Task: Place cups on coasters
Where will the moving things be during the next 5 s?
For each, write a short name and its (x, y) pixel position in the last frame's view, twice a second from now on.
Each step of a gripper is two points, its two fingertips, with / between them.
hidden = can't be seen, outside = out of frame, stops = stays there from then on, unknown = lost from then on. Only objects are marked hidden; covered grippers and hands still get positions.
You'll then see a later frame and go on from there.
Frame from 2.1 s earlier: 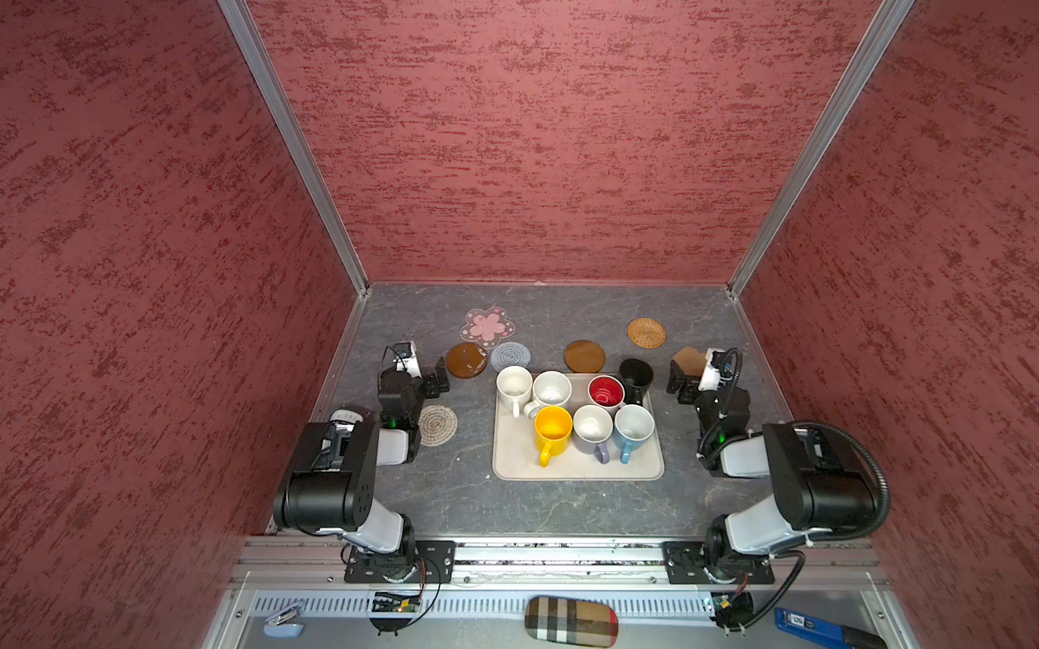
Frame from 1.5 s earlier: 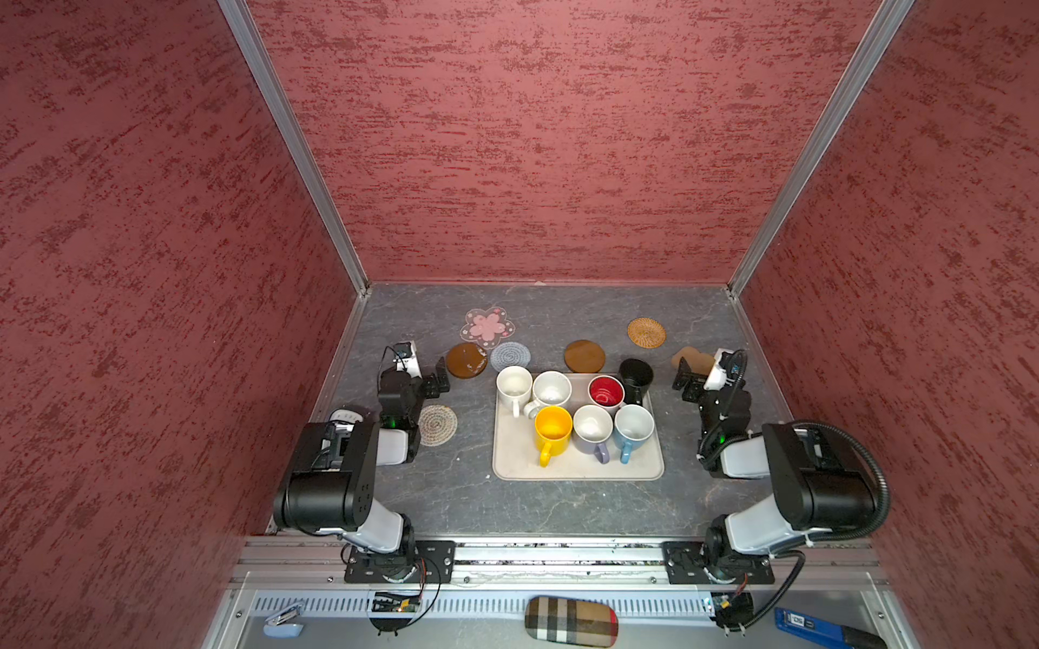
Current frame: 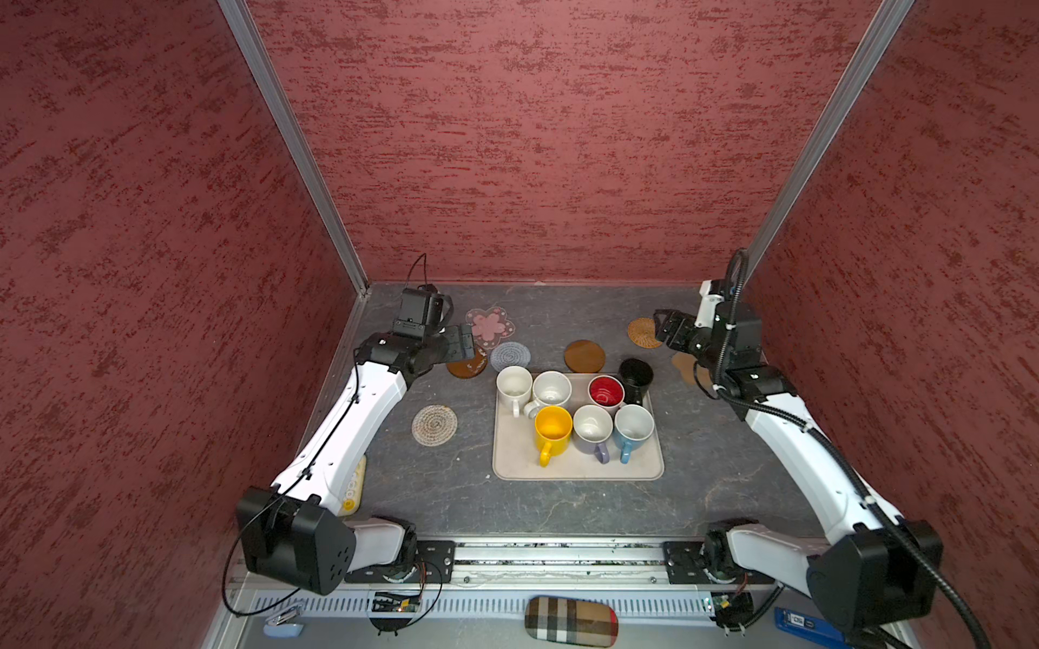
cream woven coaster: (435, 425) (435, 425) (435, 425) (435, 425) (436, 410) (428, 373) (414, 345) (409, 337) stops
robot's left gripper: (430, 346)/(470, 340) (420, 412)/(456, 394) (429, 433)/(448, 424) (426, 430)/(438, 423) (429, 418)/(441, 411) (421, 378)/(432, 371) (403, 342)/(413, 335) (401, 324)/(424, 309) (455, 300)/(471, 294) (458, 321)/(480, 312) (458, 330)/(480, 322)
robot's right gripper: (655, 313)/(686, 323) (626, 326)/(655, 332) (627, 336)/(650, 339) (626, 330)/(648, 333) (625, 327)/(647, 331) (631, 323)/(651, 329) (619, 332)/(639, 337) (600, 321)/(624, 326) (611, 324)/(634, 328) (616, 345)/(643, 348) (612, 344)/(640, 348)

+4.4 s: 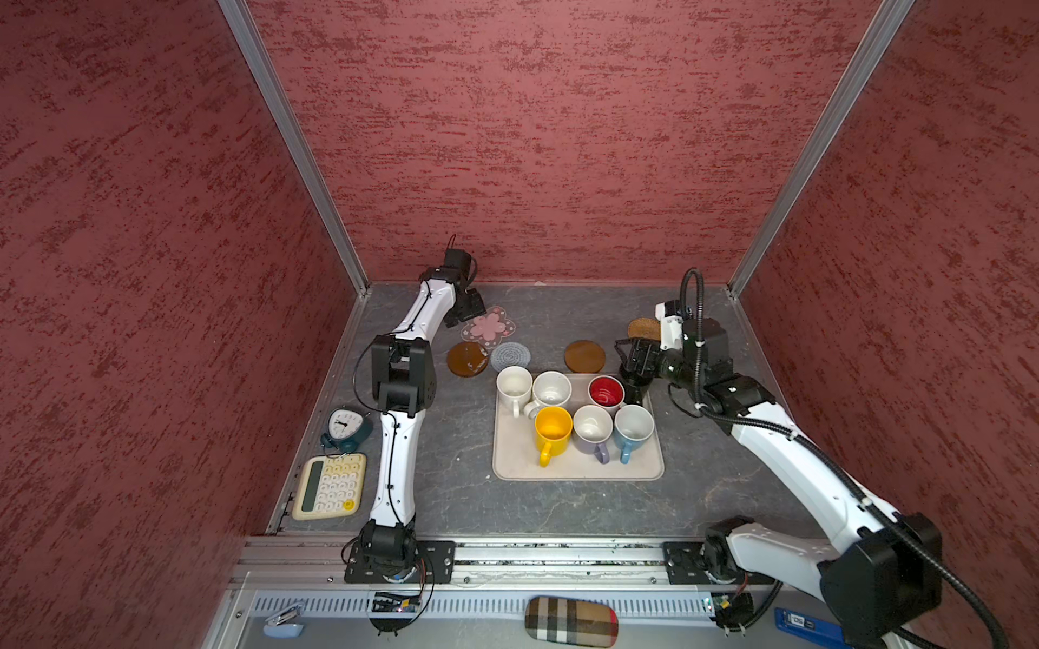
pink flower coaster: (487, 326) (487, 326) (490, 326) (504, 320) (518, 314) stops
robot's left gripper: (459, 321)/(480, 313) (458, 326)/(480, 318) (460, 332)/(480, 325) (475, 332)/(493, 324) (506, 329)/(524, 322) (512, 329)/(535, 321) (470, 322)/(504, 311) (451, 383)/(486, 374) (451, 381)/(485, 372) (454, 375)/(485, 367) (453, 372)/(482, 365)
robot's right gripper: (616, 344)/(643, 348) (613, 344)/(640, 348) (610, 344)/(637, 348) (609, 344)/(636, 348) (609, 347)/(636, 350) (609, 346)/(635, 350) (605, 341)/(634, 345) (586, 337)/(615, 341) stops

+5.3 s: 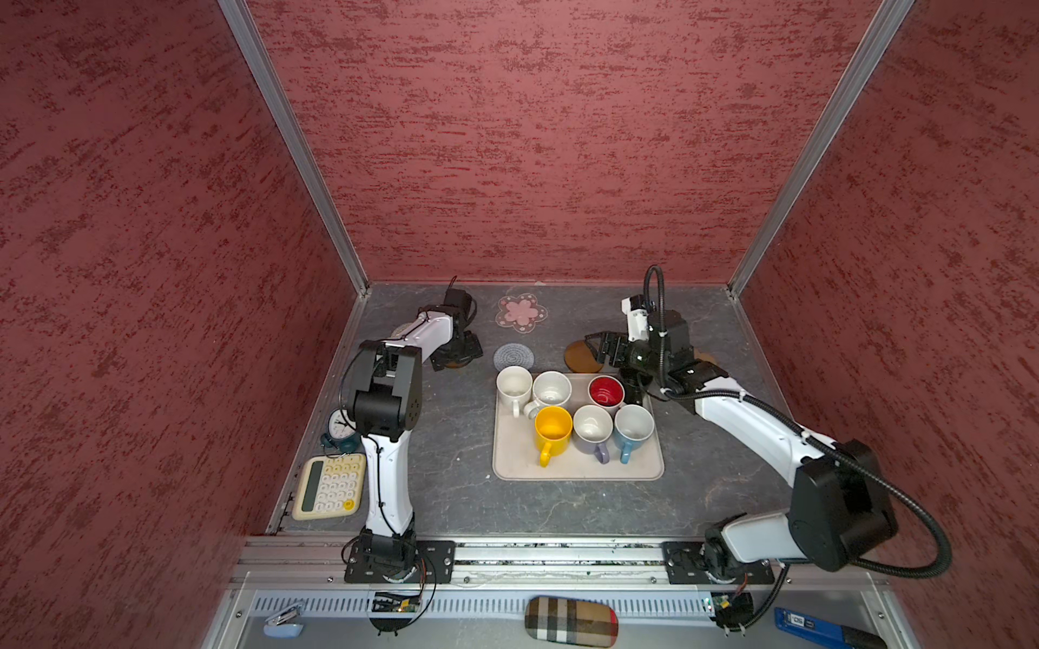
robot's left gripper: (444, 365)/(472, 356) (447, 355)/(473, 346) (445, 350)/(477, 339) (472, 313)/(500, 303) (493, 317)/(517, 310) (502, 315)/(526, 308) (510, 317)/(533, 310) (538, 324)/(561, 320) (535, 307)/(557, 301) (501, 298)/(524, 289) (504, 316)/(527, 307)

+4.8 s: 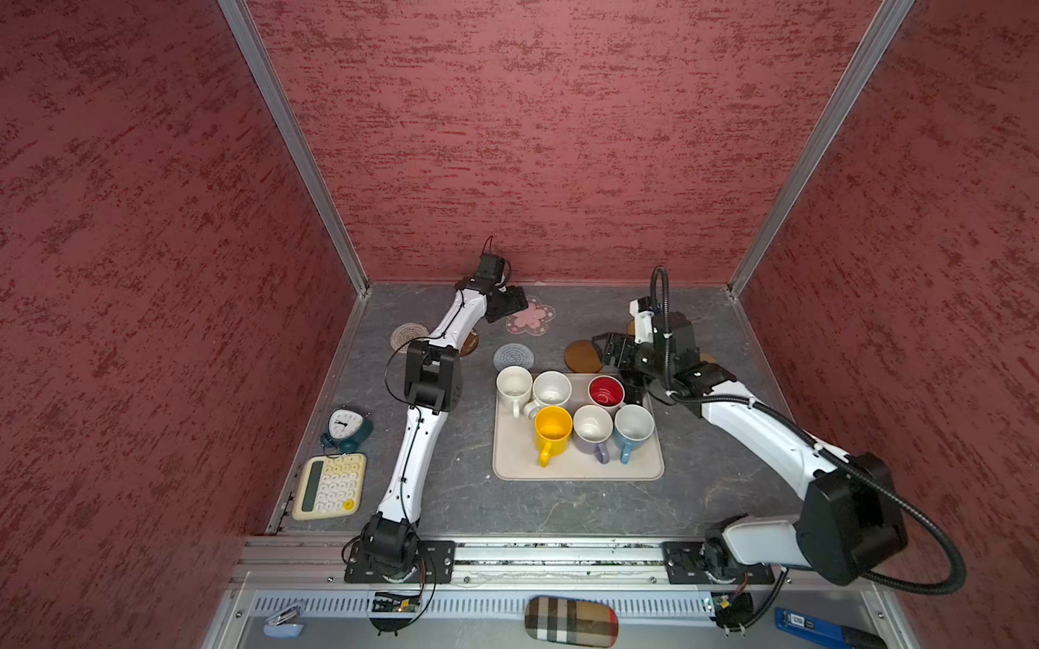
pink flower coaster: (531, 316) (531, 316) (542, 316) (554, 314) stops
grey woven coaster: (513, 359) (513, 359) (513, 359) (513, 359) (513, 359) (513, 359) (513, 359) (514, 357) (514, 350) (505, 340) (497, 333)
robot's left gripper: (504, 313)/(527, 303) (504, 316)/(527, 308) (521, 319)/(545, 313) (543, 324)/(566, 319) (530, 301)/(555, 298) (497, 323)/(509, 321) (506, 343)/(513, 342) (509, 352)/(515, 351) (505, 345)/(511, 344) (495, 331)/(501, 330) (486, 332)/(509, 328)
robot's right gripper: (592, 341)/(622, 344) (592, 344)/(622, 347) (592, 344)/(622, 347) (592, 346)/(621, 349) (586, 332)/(616, 335) (568, 304)/(595, 305) (565, 312)/(593, 313) (572, 326)/(600, 327) (575, 328)/(603, 330) (574, 327)/(602, 330) (567, 311)/(597, 313)

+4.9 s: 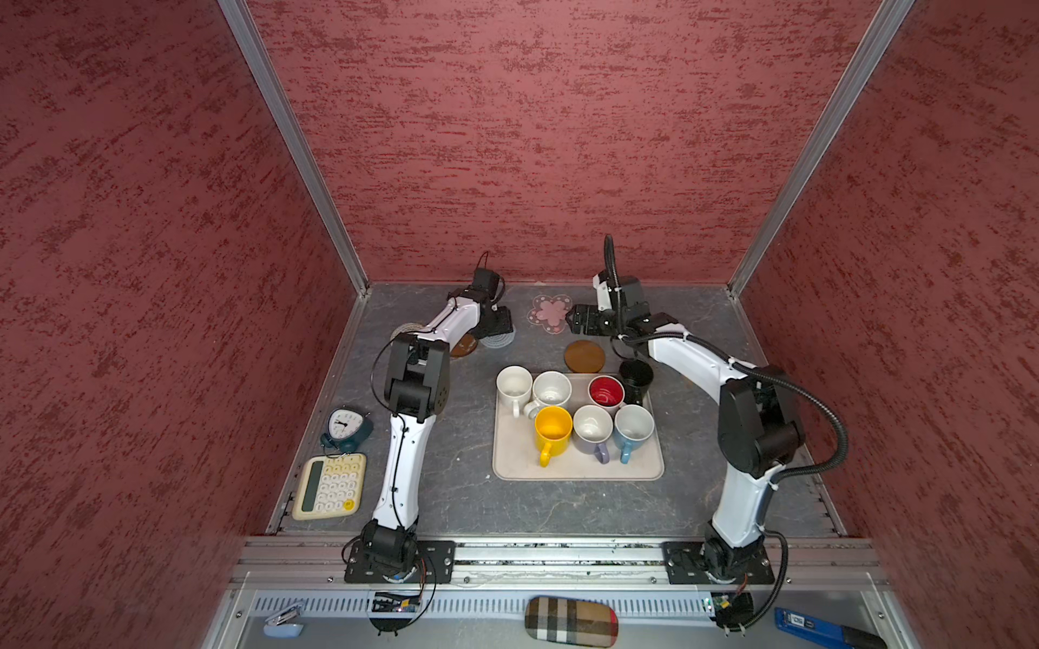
pink flower coaster: (550, 313) (550, 313) (550, 313) (550, 313) (552, 315) (558, 316) (573, 323) stops
robot's left gripper: (489, 332)/(509, 328) (486, 303)/(518, 298) (495, 320)/(530, 318) (490, 327)/(526, 324) (497, 329)/(532, 326) (498, 329)/(533, 327) (496, 325)/(530, 321) (486, 326)/(508, 320) (488, 336)/(507, 331) (497, 340)/(515, 335) (509, 340)/(527, 336)
robot's right gripper: (567, 316)/(598, 318) (569, 301)/(598, 302) (572, 301)/(587, 301) (570, 307)/(584, 307) (574, 315)/(584, 314) (584, 322)/(591, 321) (595, 337)/(602, 336) (590, 327)/(605, 325) (579, 302)/(598, 301) (573, 317)/(593, 316) (569, 321)/(587, 320)

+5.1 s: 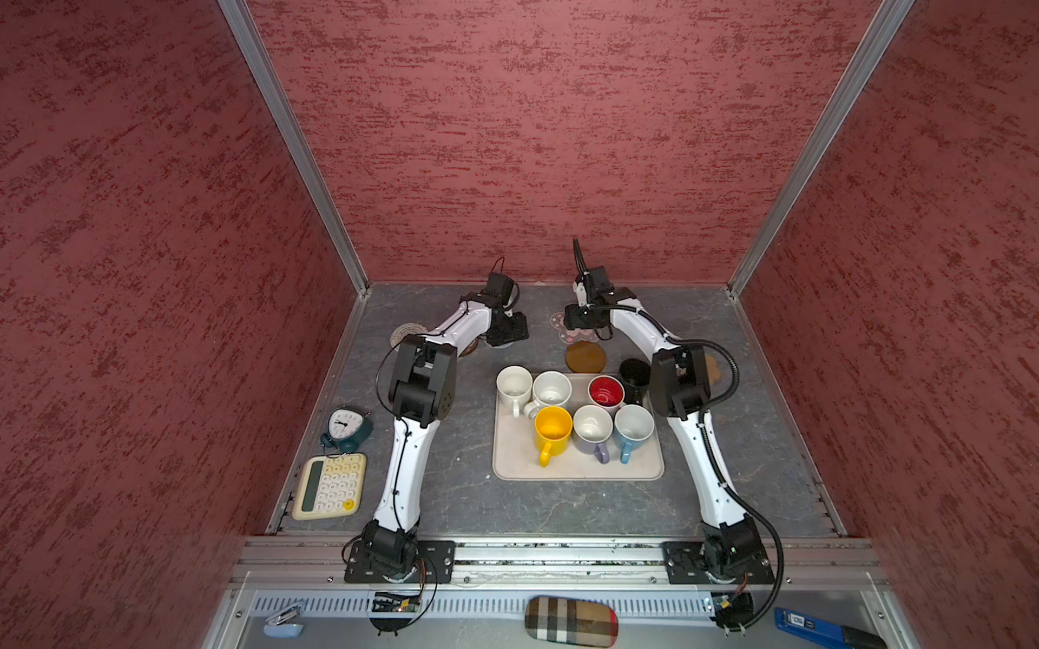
brown wooden coaster: (584, 357) (584, 357) (584, 357) (584, 357) (592, 357) (606, 355) (616, 353) stops
robot's left gripper: (509, 339)/(528, 335) (497, 306)/(517, 300) (493, 318)/(515, 311) (489, 325)/(511, 317) (490, 329)/(513, 321) (493, 329)/(516, 321) (494, 321)/(517, 313) (493, 332)/(513, 325) (505, 336)/(525, 330) (513, 337)/(533, 331) (513, 314)/(538, 306)
robot's right gripper: (567, 321)/(585, 320) (551, 325)/(569, 324) (554, 331)/(583, 327) (557, 352)/(588, 343) (575, 356)/(604, 345) (597, 351)/(626, 343) (587, 328)/(618, 322) (570, 310)/(596, 308) (577, 312)/(603, 314) stops

